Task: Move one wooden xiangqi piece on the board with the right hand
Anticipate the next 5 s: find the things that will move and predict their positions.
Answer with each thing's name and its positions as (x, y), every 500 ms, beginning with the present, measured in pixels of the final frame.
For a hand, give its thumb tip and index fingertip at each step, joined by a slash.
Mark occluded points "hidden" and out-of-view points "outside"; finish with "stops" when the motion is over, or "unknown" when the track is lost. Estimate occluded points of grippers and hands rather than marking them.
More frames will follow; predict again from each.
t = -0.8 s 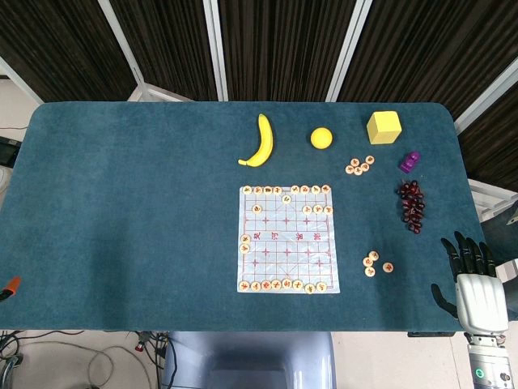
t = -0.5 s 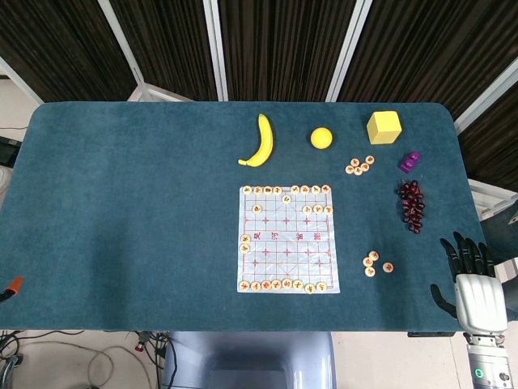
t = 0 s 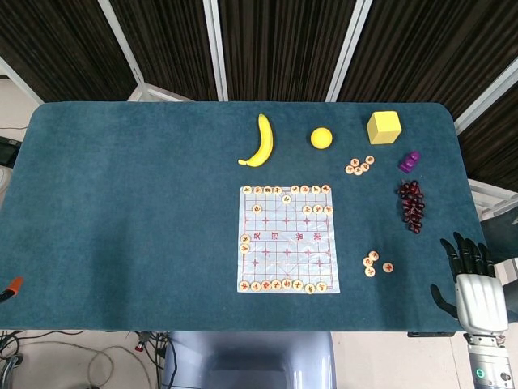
right robot hand: (433, 286)/(442, 239) (430, 287)/(439, 240) (421, 265)/(426, 219) (391, 237)/(390, 194) (358, 226)/(358, 189) (338, 222)/(340, 190) (334, 221)/(335, 193) (328, 220)/(329, 198) (327, 219)/(328, 201) stops

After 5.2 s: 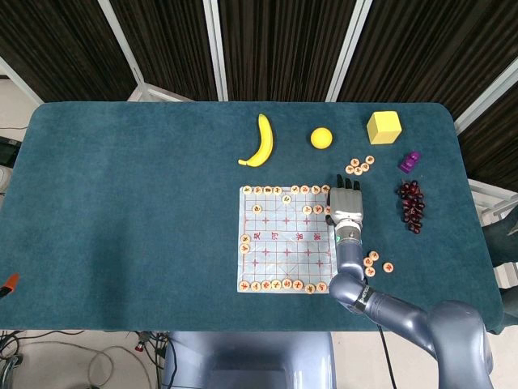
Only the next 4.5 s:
right robot hand: (328, 217)/(329, 203) (328, 217)/(329, 204) (325, 215)/(326, 201) (326, 209)/(328, 196) (325, 210)/(327, 196) (323, 209)/(325, 196) (323, 209)/(324, 195) (323, 207)/(324, 189) (336, 205)/(338, 173) (380, 228)/(380, 186)

